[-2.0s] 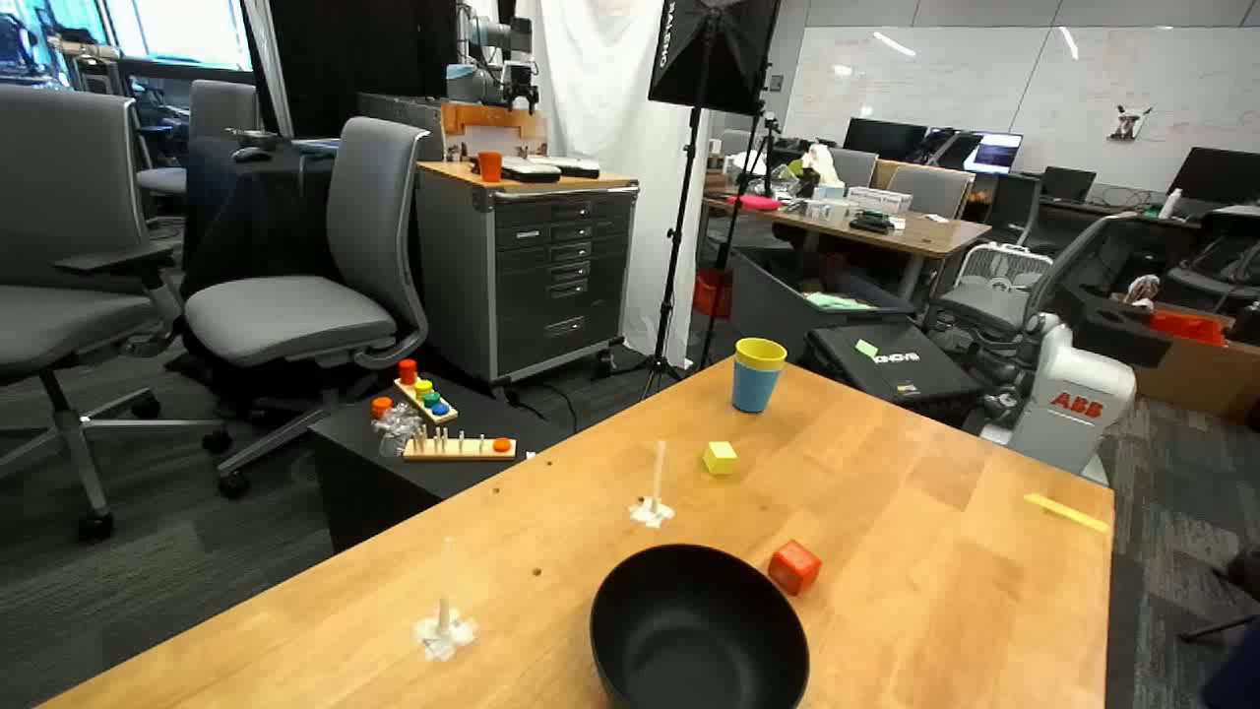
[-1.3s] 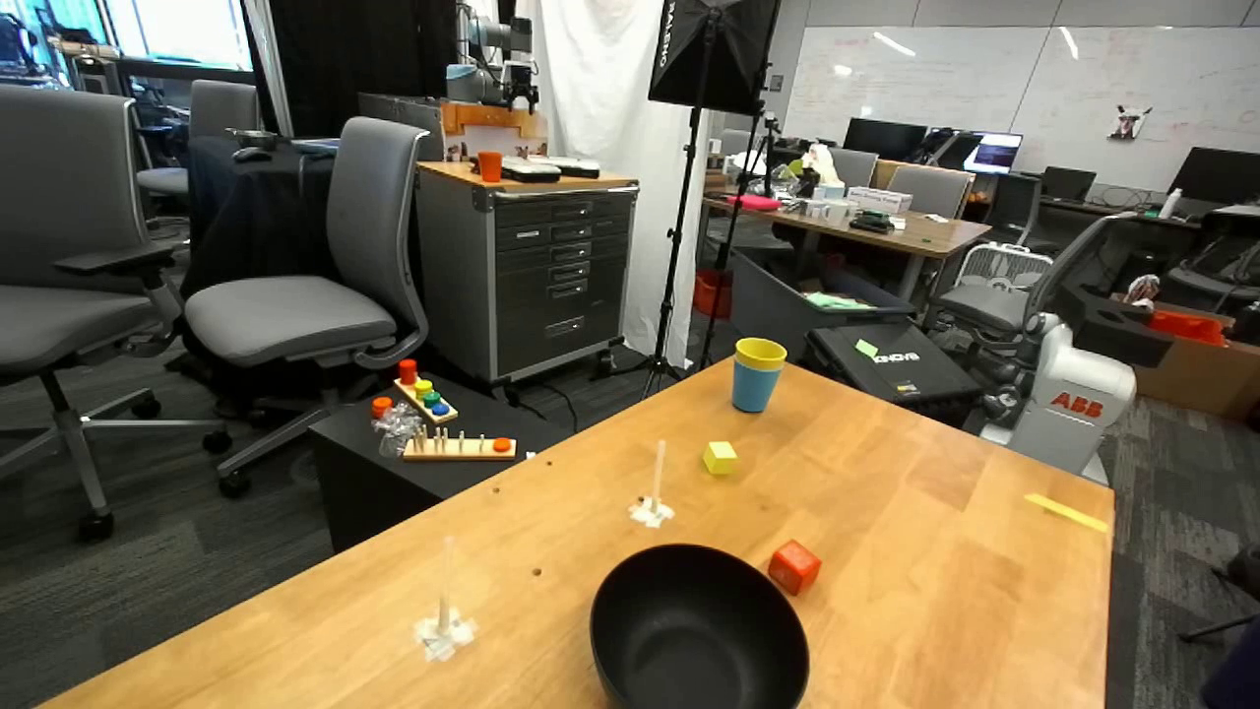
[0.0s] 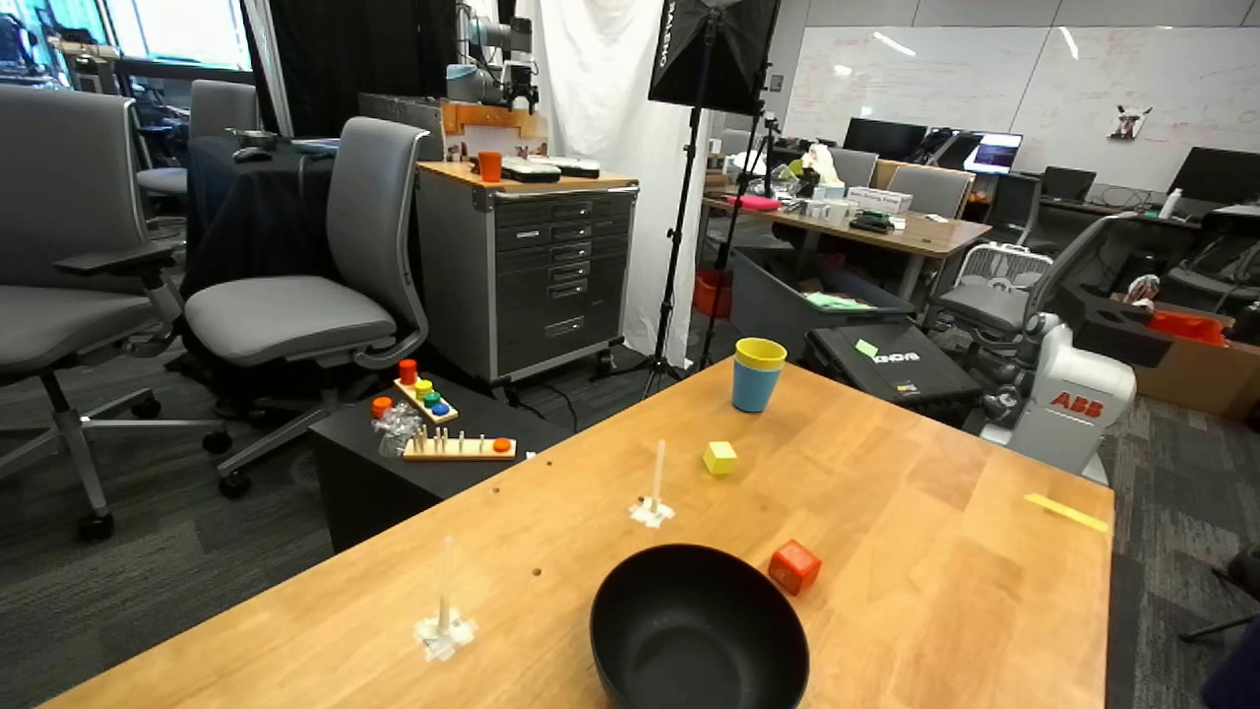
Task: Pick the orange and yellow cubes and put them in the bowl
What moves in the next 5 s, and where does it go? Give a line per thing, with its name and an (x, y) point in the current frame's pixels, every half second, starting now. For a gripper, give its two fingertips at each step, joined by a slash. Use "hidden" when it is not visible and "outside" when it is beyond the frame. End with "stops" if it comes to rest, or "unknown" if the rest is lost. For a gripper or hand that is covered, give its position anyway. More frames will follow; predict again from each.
gripper: outside outside outside (1210, 150)/(1180, 154) (1100, 247)/(1056, 264) (1022, 318)/(977, 345) (967, 386)/(922, 421) (914, 450)/(867, 487) (865, 493)/(811, 523) (842, 516)/(788, 547) (831, 533)/(778, 565)

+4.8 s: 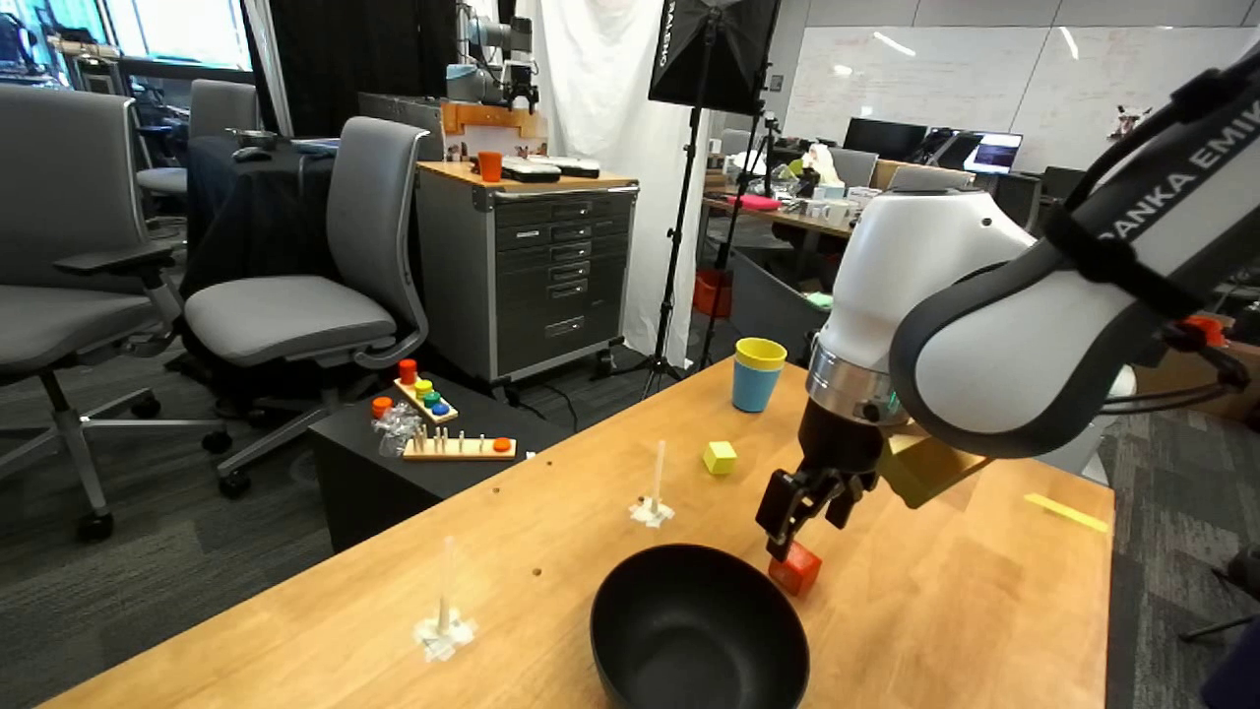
orange cube: (793, 567) (796, 567) (797, 567) (797, 556) (781, 519) (780, 482) (783, 512) (782, 556) (785, 580) (779, 574) (754, 562)
gripper: (833, 524)/(779, 555) (830, 546)/(778, 581) (813, 561)/(787, 578) (813, 555)/(790, 572) (793, 518)/(770, 535) (794, 470)/(772, 489) (796, 500)/(776, 527) (794, 544)/(775, 576) (797, 562)/(780, 597) (807, 560)/(791, 596) (763, 542)/(746, 576)

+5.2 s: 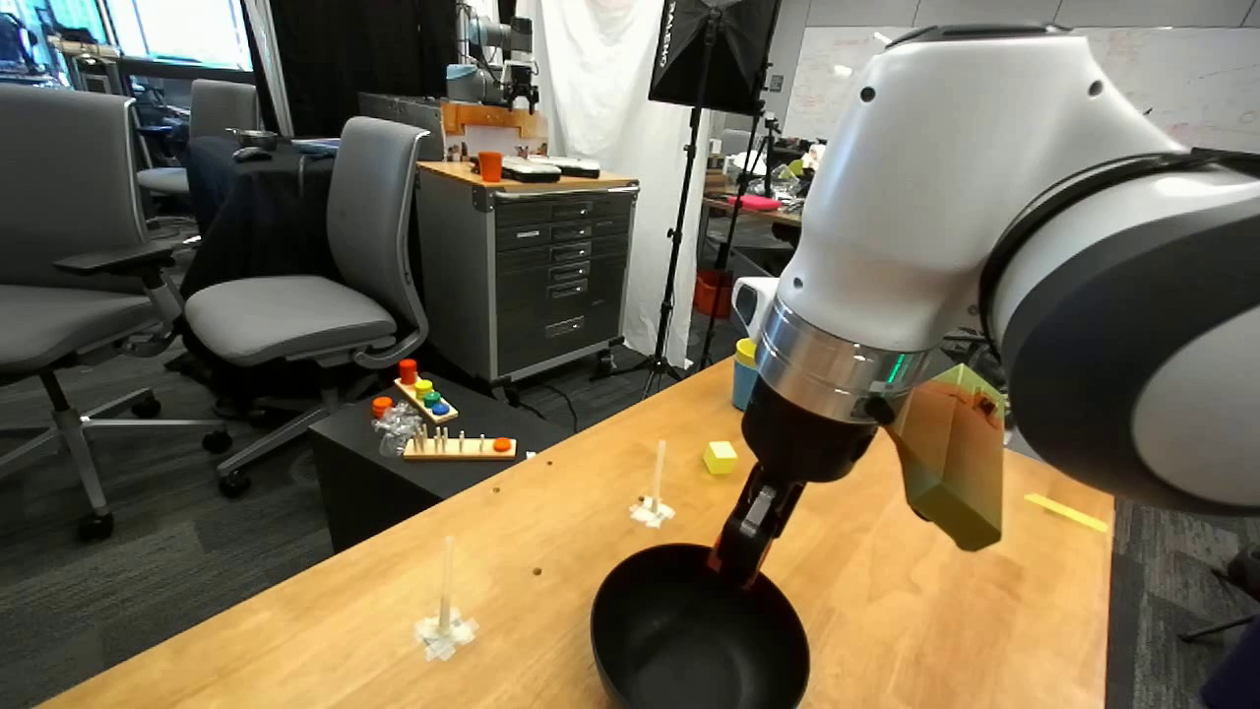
orange cube: (738, 557) (738, 561) (748, 567) (757, 573) (762, 577) (777, 586) (785, 579) (791, 576) (791, 594) (785, 621) (778, 598)
gripper: (752, 540)/(734, 573) (752, 544)/(734, 578) (758, 548)/(740, 582) (771, 556)/(754, 591) (775, 561)/(758, 597) (790, 568)/(774, 605) (796, 561)/(780, 597) (809, 556)/(792, 592) (811, 600)/(787, 636) (802, 604)/(772, 636) (793, 582)/(762, 611)

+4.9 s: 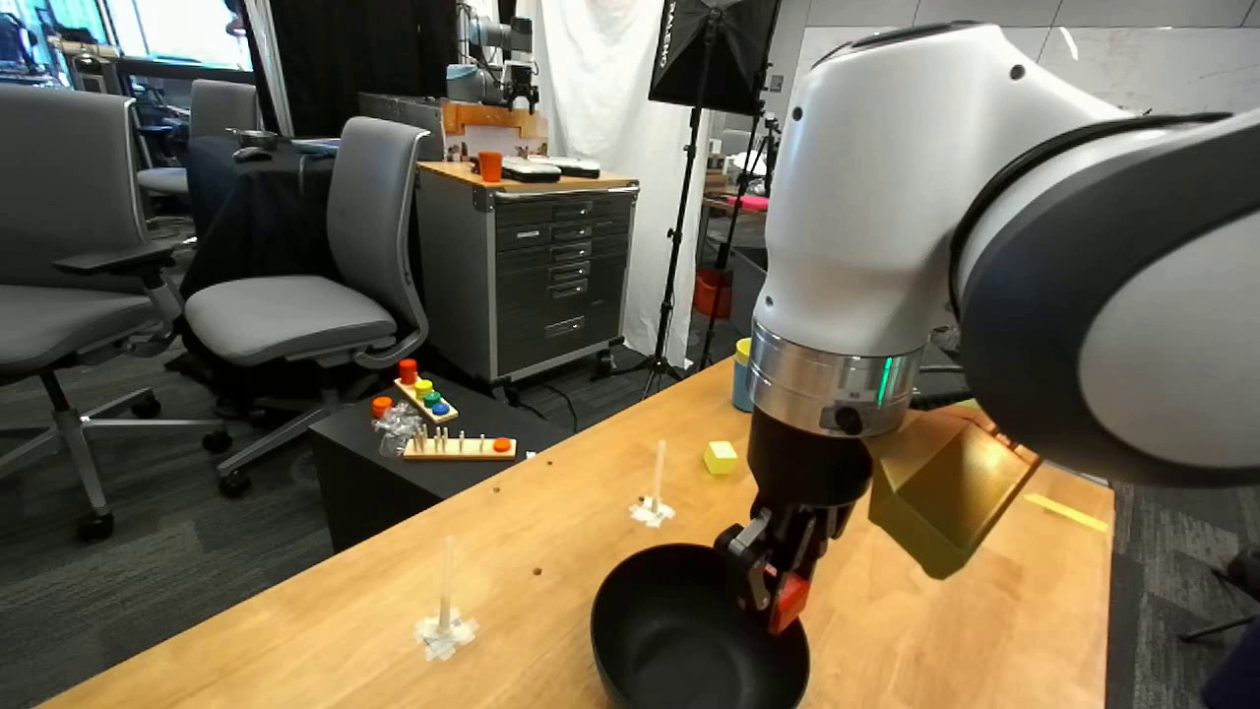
orange cube: (778, 599) (781, 595) (789, 587) (739, 634) (671, 663) (654, 668) stops
gripper: (792, 584)/(762, 613) (797, 580)/(766, 609) (802, 578)/(763, 612) (819, 557)/(746, 618) (820, 558)/(745, 618) (822, 562)/(741, 616) (823, 563)/(741, 617) (913, 514)/(845, 554) (935, 351)/(867, 367) (966, 236)/(896, 235) (967, 234)/(897, 233)

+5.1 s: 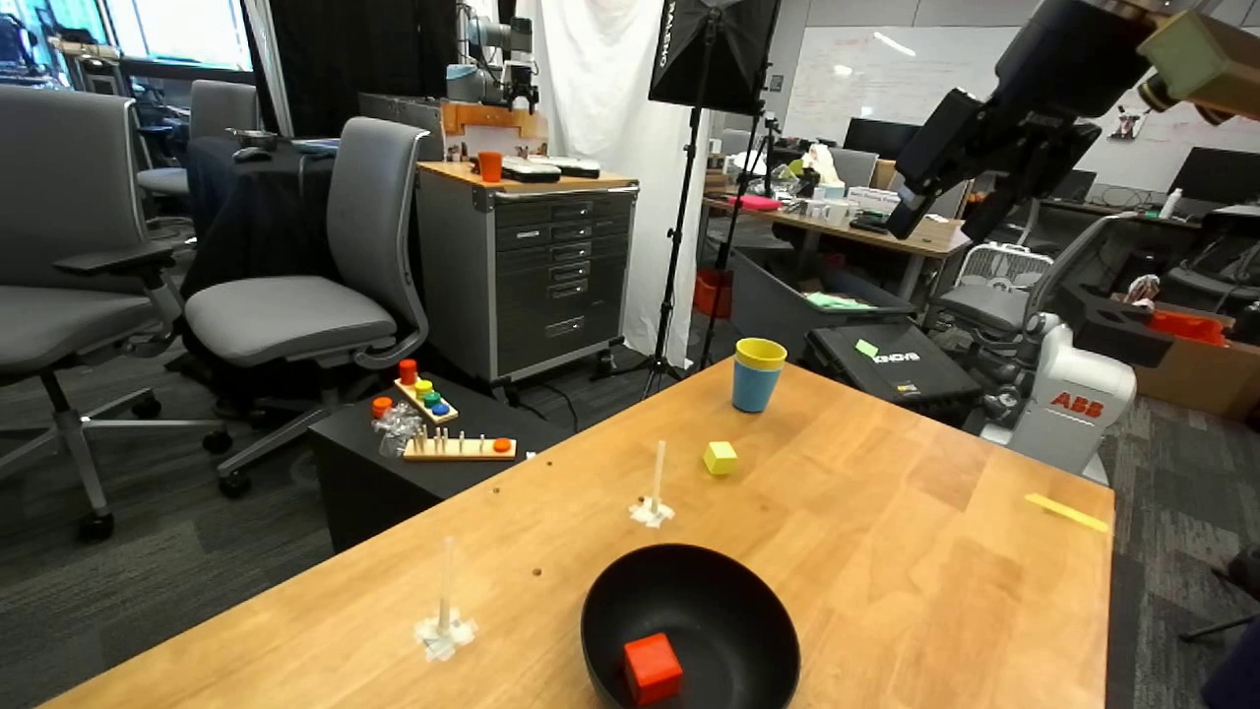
gripper: (967, 234)/(897, 233) (962, 224)/(892, 223) (994, 145)/(923, 145) (956, 143)/(886, 143) (884, 202)/(820, 202) (833, 265)/(774, 265) (799, 346)/(740, 346) (776, 396)/(717, 396) (749, 424)/(691, 426) (737, 436)/(680, 440) (744, 431)/(687, 437)

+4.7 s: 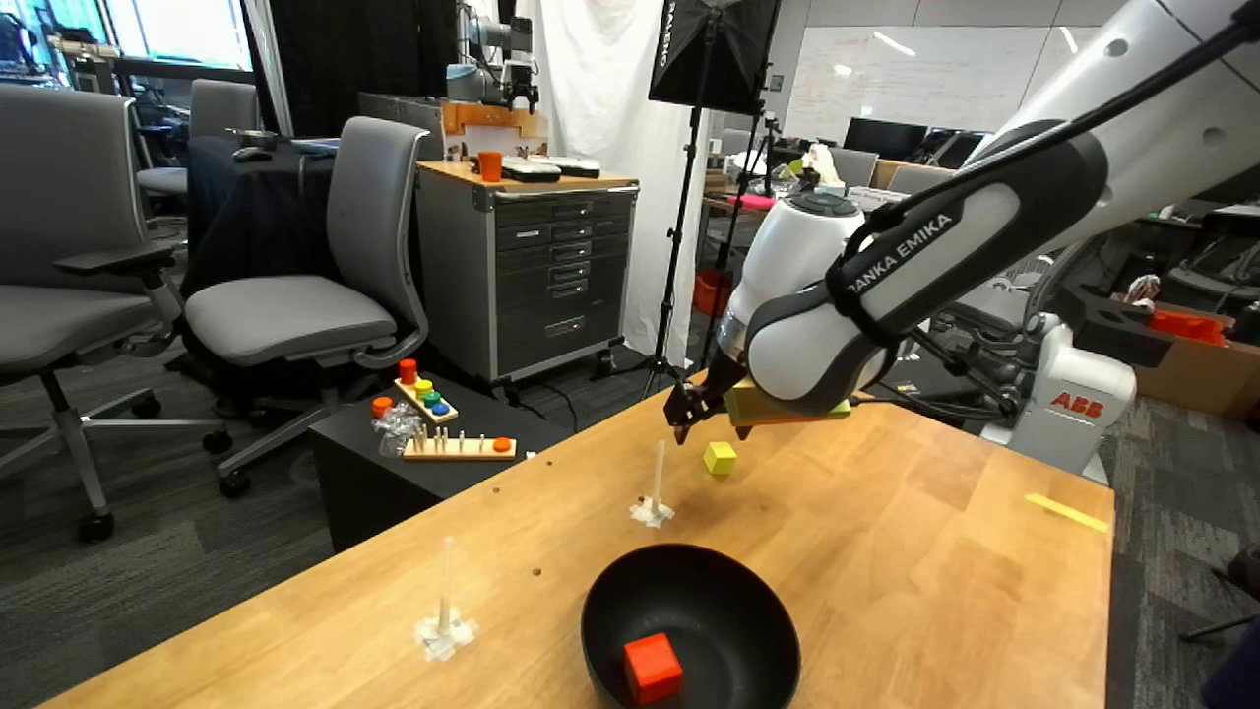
yellow cube: (721, 457) (721, 457) (721, 457) (726, 455) (742, 446) (762, 418) (763, 398) (752, 428) (741, 485) (733, 509) (711, 525)
gripper: (739, 435)/(682, 440) (748, 436)/(691, 442) (742, 457)/(697, 462) (729, 463)/(708, 466) (756, 453)/(736, 457) (771, 427)/(750, 430) (778, 391)/(755, 394) (757, 433)/(732, 438) (753, 498)/(728, 509) (741, 503)/(719, 518) (718, 525)/(699, 541)

